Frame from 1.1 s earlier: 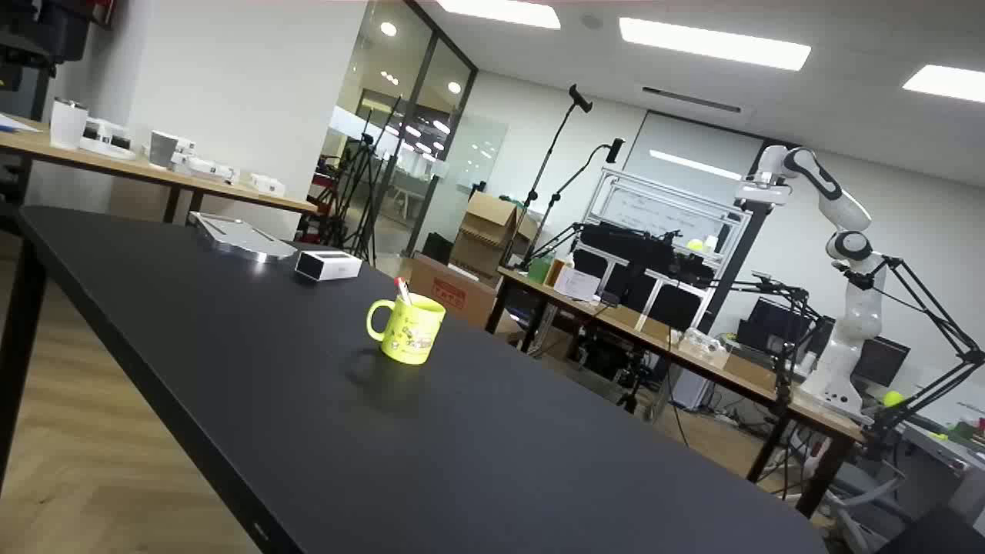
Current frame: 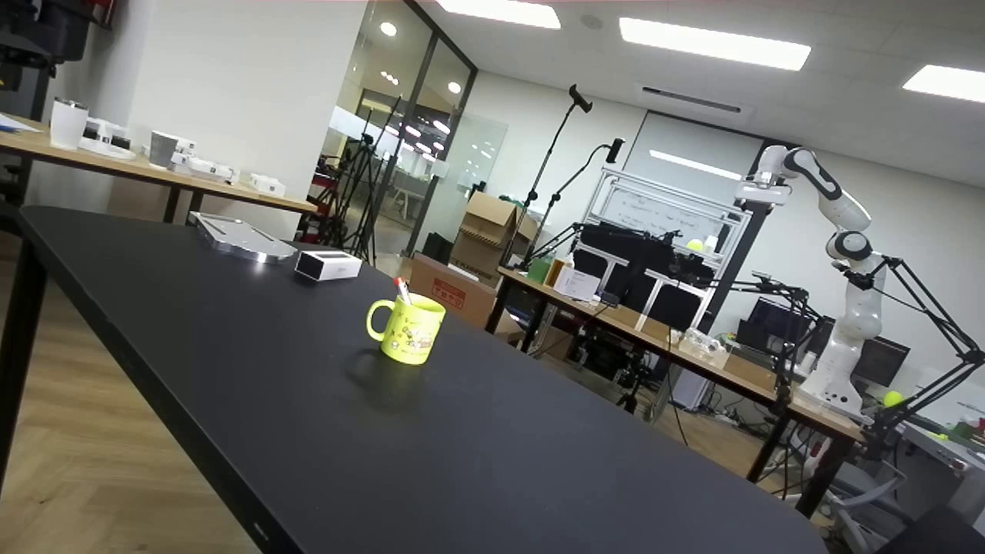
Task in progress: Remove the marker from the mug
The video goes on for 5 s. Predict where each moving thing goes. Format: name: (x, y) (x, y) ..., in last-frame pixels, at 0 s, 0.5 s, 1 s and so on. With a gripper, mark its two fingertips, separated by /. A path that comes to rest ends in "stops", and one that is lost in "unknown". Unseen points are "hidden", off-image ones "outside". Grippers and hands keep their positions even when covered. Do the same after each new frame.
gripper: outside outside (294, 72)/(239, 68) (358, 150)/(293, 144) (393, 197)/(331, 200) (395, 205)/(334, 209) (398, 206)/(337, 212) (424, 218)/(368, 230) (432, 244)/(380, 256) (429, 271)/(380, 282) (420, 286)/(396, 292)

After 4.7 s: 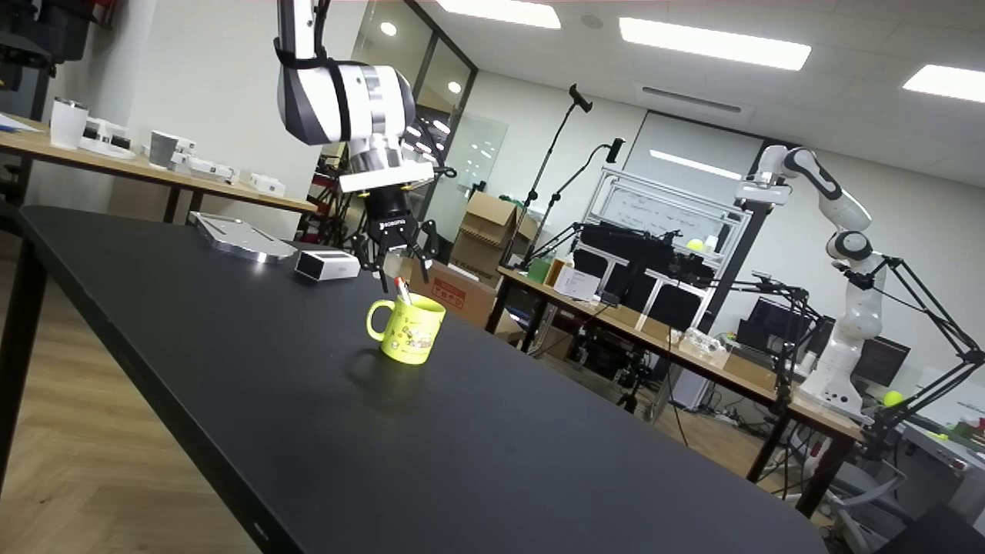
red-capped marker: (414, 315) (413, 309) (413, 292) (405, 249) (378, 233) (366, 265) (354, 297) (347, 329) (342, 361) (339, 368) (337, 371)
gripper: (425, 281)/(388, 290) (411, 289)/(399, 291) (413, 268)/(402, 269) (407, 213)/(397, 215) (368, 200)/(357, 202) (347, 213)/(334, 216) (347, 255)/(334, 257) (343, 308)/(329, 310) (338, 332)/(324, 334) (332, 344)/(319, 347) (332, 347)/(318, 350)

